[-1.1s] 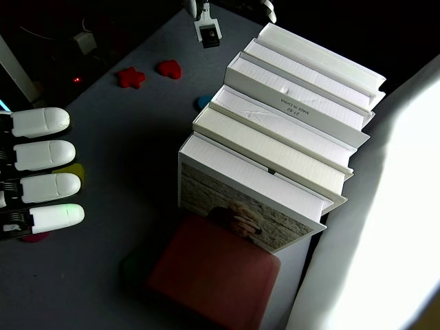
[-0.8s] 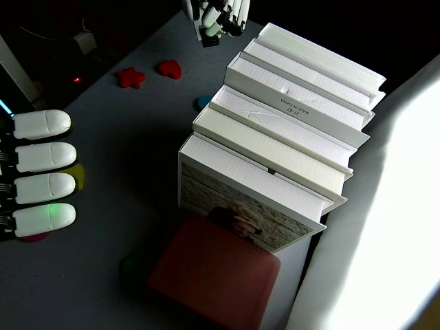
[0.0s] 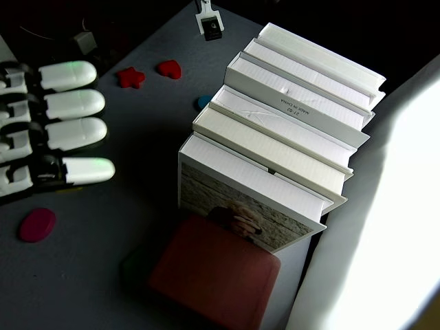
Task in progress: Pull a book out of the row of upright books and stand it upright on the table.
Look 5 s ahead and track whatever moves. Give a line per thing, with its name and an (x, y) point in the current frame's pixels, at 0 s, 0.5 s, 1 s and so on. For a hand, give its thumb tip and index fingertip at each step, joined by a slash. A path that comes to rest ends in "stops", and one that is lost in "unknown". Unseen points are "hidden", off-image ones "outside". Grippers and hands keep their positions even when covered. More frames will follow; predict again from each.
white hardcover book with creased page edge: (274, 139) (274, 139) (274, 139) (232, 122) (195, 107) (195, 107) (195, 107) (188, 109) (163, 106) (123, 89) (85, 93)
left robot hand: (24, 186)/(114, 169) (124, 148)/(239, 120) (168, 146)/(272, 129) (120, 100)/(227, 65) (79, 98)/(166, 63) (52, 86)/(154, 48) (105, 96)/(178, 3) (120, 116)/(181, 33) (116, 116)/(158, 62) (77, 88)/(121, 38) (33, 75)/(84, 39)
right robot hand: outside outside outside outside outside (192, 0)/(281, 6) (188, 0)/(281, 13) (186, 0)/(280, 17) (184, 0)/(280, 19) (180, 1)/(279, 22) (179, 2)/(279, 23)

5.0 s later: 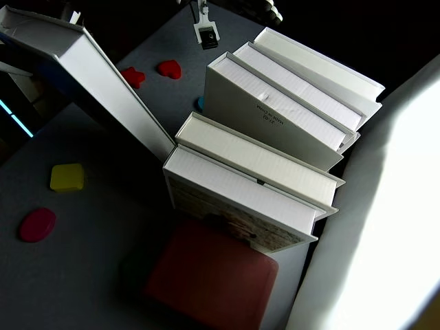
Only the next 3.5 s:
white hardcover book with creased page edge: (85, 93) (101, 112) (117, 132) (123, 139) stops
left robot hand: (33, 75)/(84, 39) (48, 90)/(109, 67) (63, 105)/(134, 95) (70, 104)/(160, 92) (69, 91)/(184, 70) (36, 64)/(157, 66) (16, 95)/(104, 97) (3, 168)/(43, 150)
right robot hand: (179, 2)/(279, 23) (181, 6)/(279, 25) (183, 9)/(279, 28) (185, 12)/(279, 29) (187, 14)/(280, 30) (186, 12)/(279, 28) (185, 7)/(278, 21) (184, 1)/(278, 11)

